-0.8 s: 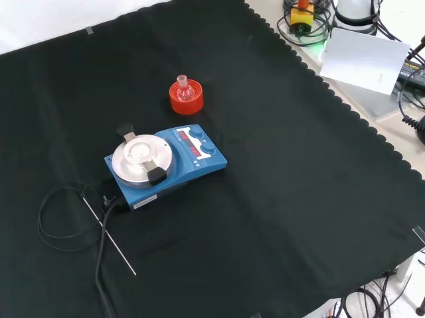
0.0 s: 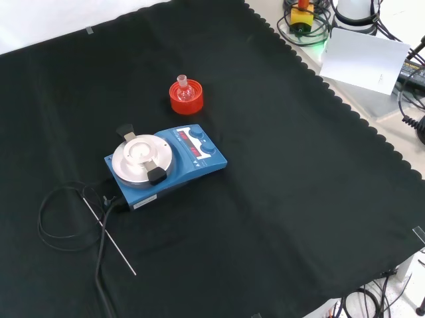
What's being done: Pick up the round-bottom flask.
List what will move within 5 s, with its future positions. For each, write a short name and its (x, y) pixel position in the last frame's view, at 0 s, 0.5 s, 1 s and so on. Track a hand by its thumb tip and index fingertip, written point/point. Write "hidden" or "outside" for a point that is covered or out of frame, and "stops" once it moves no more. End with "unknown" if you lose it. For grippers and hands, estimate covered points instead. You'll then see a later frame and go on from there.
white five-fingered robot hand: outside outside outside (180, 28)/(148, 21) (169, 48)/(139, 40) (165, 35)/(137, 25) (182, 56)/(154, 49) (194, 70)/(164, 65) (195, 76)/(165, 70) (194, 83)/(166, 77) (192, 84)/(168, 80)

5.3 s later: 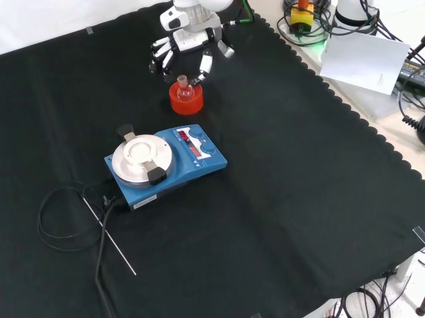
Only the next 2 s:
clear glass round-bottom flask: (185, 90) (185, 90) (183, 89) (180, 82) (179, 77)
white five-fingered robot hand: (192, 84)/(169, 81) (190, 85)/(169, 81) (189, 85)/(169, 79) (188, 79)/(168, 73) (187, 74)/(168, 67)

